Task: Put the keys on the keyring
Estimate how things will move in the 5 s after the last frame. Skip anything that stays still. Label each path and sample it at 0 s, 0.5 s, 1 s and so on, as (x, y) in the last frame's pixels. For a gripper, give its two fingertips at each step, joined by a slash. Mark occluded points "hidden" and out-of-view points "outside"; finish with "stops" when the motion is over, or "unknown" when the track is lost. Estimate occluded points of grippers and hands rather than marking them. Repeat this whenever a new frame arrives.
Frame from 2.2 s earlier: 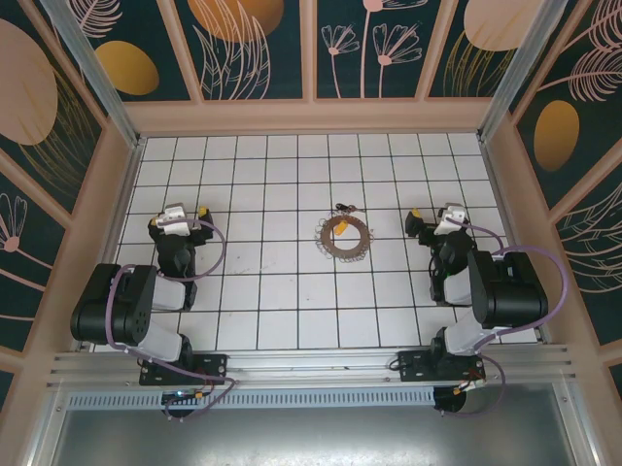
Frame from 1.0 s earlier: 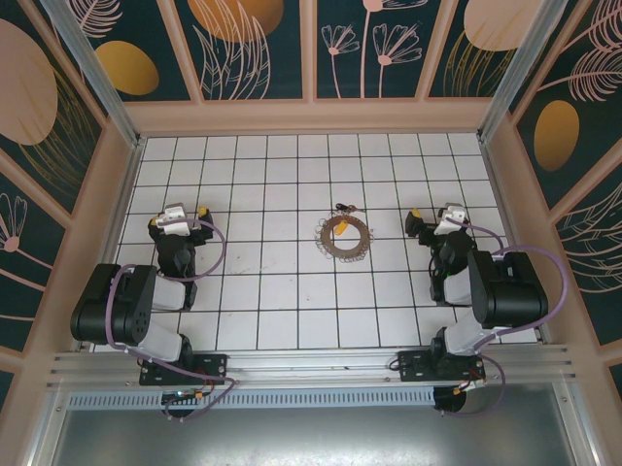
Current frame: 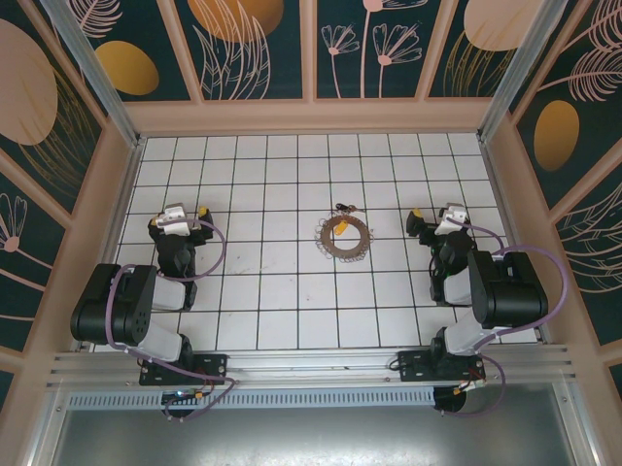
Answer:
robot's left gripper: (164, 215)/(199, 208) (164, 215)/(199, 208) (166, 206)/(202, 201) (171, 194)/(206, 189) (230, 191)/(260, 193) (301, 213)/(328, 221) (336, 220)/(350, 227) (337, 219)/(349, 225) (337, 221)/(346, 226) (336, 230)/(341, 233) (342, 239)/(352, 245)
robot's right gripper: (418, 209)/(451, 213) (418, 209)/(451, 213) (421, 205)/(454, 208) (409, 191)/(444, 192) (382, 203)/(413, 206) (379, 214)/(407, 218) (391, 214)/(418, 221) (392, 214)/(418, 221) (393, 214)/(420, 221) (396, 212)/(422, 219) (387, 217)/(409, 222)

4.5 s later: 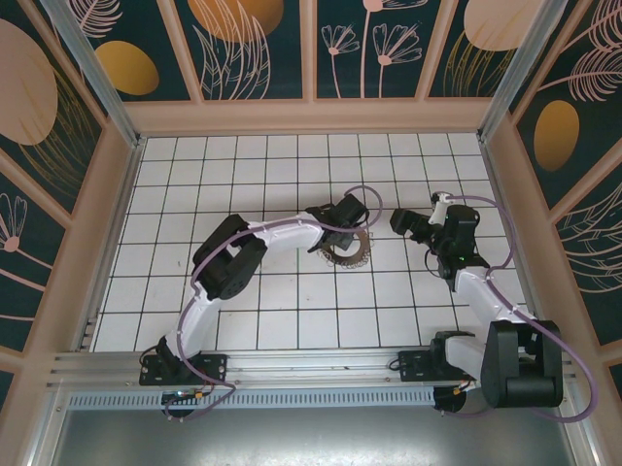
large metal keyring disc: (345, 245) (345, 247) (345, 249) (345, 250) (347, 249) (343, 250) (323, 258) (320, 267) (317, 277) stops
key with black tag: hidden hidden hidden (342, 219) hidden hidden hidden hidden (313, 311) (315, 309) (318, 308)
robot's left gripper: (336, 229)/(341, 232) (342, 239)/(352, 245) (333, 245)/(344, 252) (318, 228)/(330, 234) (301, 227)/(313, 232) (300, 234)/(316, 243) (298, 240)/(316, 253) (293, 249)/(312, 264) (293, 245)/(311, 260) (302, 251)/(311, 261) (305, 254)/(315, 266)
robot's right gripper: (396, 212)/(422, 219) (388, 217)/(410, 222) (369, 229)/(382, 230) (367, 235)/(371, 235) (364, 225)/(364, 225) (345, 218)/(345, 218) (321, 230)/(321, 230) (310, 239)/(310, 239) (306, 250)/(306, 250) stops

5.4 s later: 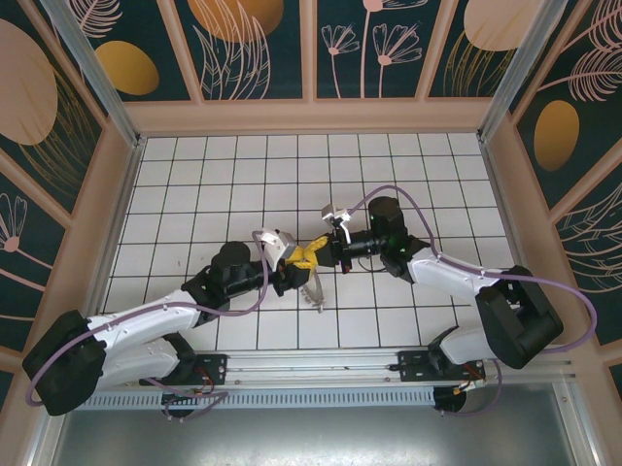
large metal keyring disc: (311, 280) (316, 273) (309, 266) stops
key with black tag: (320, 307) (311, 303) (292, 295) (278, 287) (278, 287) (278, 287) stops
robot's left gripper: (307, 254)/(315, 264) (313, 260)/(314, 261) (308, 255)/(308, 255) (267, 236)/(283, 238) (218, 264)/(245, 252) (213, 251)/(240, 237) (212, 249)/(239, 235) (214, 249)/(240, 236) (216, 247)/(242, 235) stops
robot's right gripper: (305, 254)/(305, 254) (306, 257)/(306, 257) (310, 258)/(310, 256) (297, 236)/(307, 227) (282, 256)/(286, 251) (277, 259)/(281, 254) (280, 257)/(283, 252) (281, 255)/(286, 248) (285, 244)/(285, 243) stops

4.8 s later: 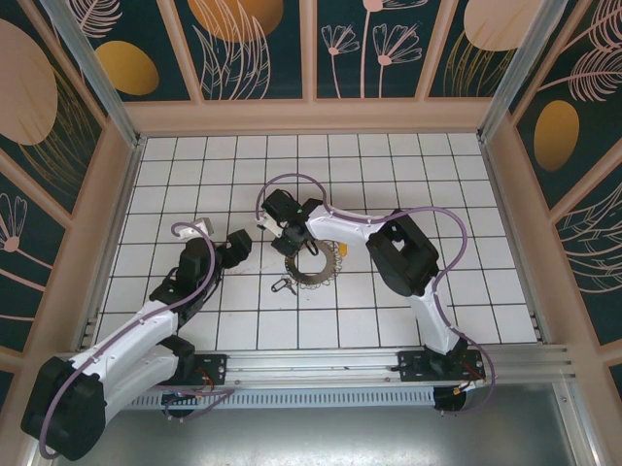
large metal keyring disc: (311, 262) (311, 263) (300, 261) (307, 265) (308, 268) (305, 271) (308, 273) (313, 274) (312, 275) (308, 275) (306, 276)
key with black tag: (283, 285) (283, 285) (283, 286) (298, 294) (301, 300) (295, 304) (296, 308) (298, 310) (294, 310) (290, 310) (289, 313)
robot's left gripper: (216, 244)/(242, 233) (216, 241)/(243, 231) (236, 230)/(257, 231) (272, 240)/(281, 252) (295, 253)/(301, 269) (298, 254)/(303, 269) (300, 254)/(303, 264) (305, 253)/(308, 261) (307, 255)/(307, 255) (307, 251)/(307, 251) (305, 263)/(305, 263)
robot's right gripper: (287, 245)/(287, 244) (287, 244)/(287, 244) (281, 237)/(281, 237) (298, 236)/(298, 236) (305, 246)/(305, 246) (308, 252)/(308, 252) (308, 252)/(308, 252) (308, 252)/(308, 252) (308, 252)/(308, 251) (307, 253)/(309, 241) (310, 265)/(312, 256)

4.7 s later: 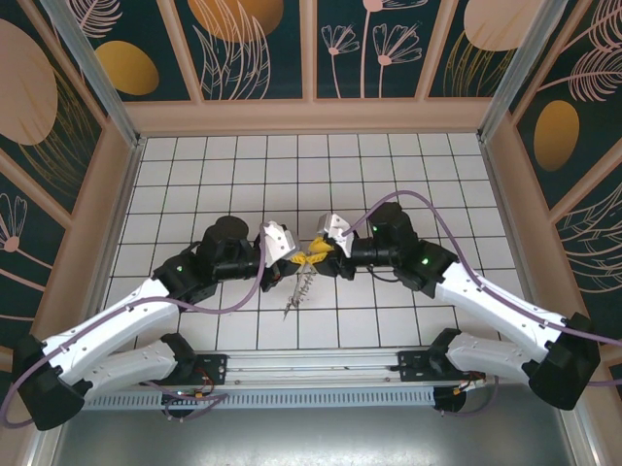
large metal keyring disc: (306, 275) (307, 278) (307, 280) (308, 275) (305, 274) (305, 277) (310, 277) (306, 280) (307, 284) (308, 282) (319, 272)
key with black tag: (288, 311) (290, 315) (293, 319) (295, 308) (303, 313) (309, 320) (315, 318) (324, 312) (329, 312) (326, 316) (323, 312)
robot's left gripper: (305, 258)/(305, 258) (304, 265)/(304, 265) (304, 268)/(304, 268) (292, 255)/(297, 271) (299, 261)/(300, 268) (304, 259)/(306, 268) (307, 262)/(308, 264) (305, 260)/(305, 260) (304, 269)/(304, 269) (303, 270)/(304, 272) (298, 263)/(300, 275)
robot's right gripper: (308, 260)/(310, 250) (310, 266)/(311, 261) (308, 268)/(308, 268) (312, 258)/(312, 258) (311, 261)/(311, 261) (311, 263)/(310, 263) (311, 264)/(311, 264) (308, 261)/(309, 252) (308, 271)/(309, 265) (307, 271)/(307, 271) (315, 262)/(315, 262)

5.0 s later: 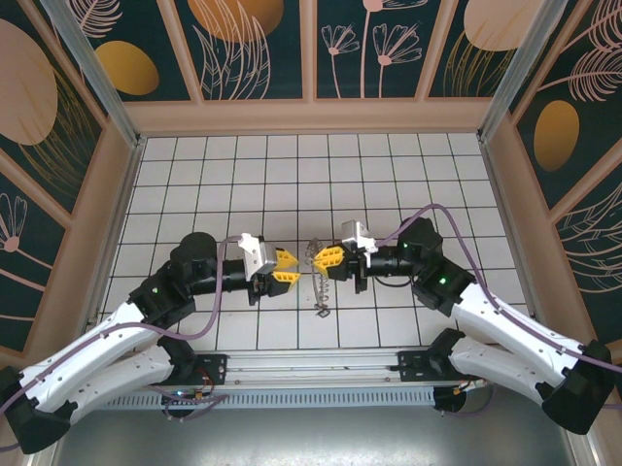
large metal keyring disc: (319, 272) (316, 275) (314, 277) (311, 278) (308, 278) (308, 281) (309, 285) (310, 288) (299, 280) (290, 273) (289, 272)
key with black tag: (323, 312) (314, 318) (309, 322) (310, 321) (310, 321) (308, 322) (306, 326) (303, 329) (310, 313) (314, 300) (312, 298)
robot's left gripper: (298, 263)/(300, 275) (306, 258)/(308, 270) (310, 265)/(310, 265) (308, 265)/(308, 265) (307, 267)/(307, 267) (305, 267)/(306, 269) (306, 267)/(307, 274) (306, 272)/(306, 272) (300, 261)/(300, 261) (287, 256)/(287, 256) (282, 258)/(282, 258)
robot's right gripper: (315, 263)/(315, 262) (314, 267)/(314, 267) (315, 267)/(315, 267) (312, 267)/(313, 260) (310, 269)/(310, 265) (309, 269)/(309, 269) (310, 274)/(310, 274) (310, 274)/(310, 274) (322, 260)/(327, 242) (340, 241)/(352, 236) (336, 241)/(348, 237)

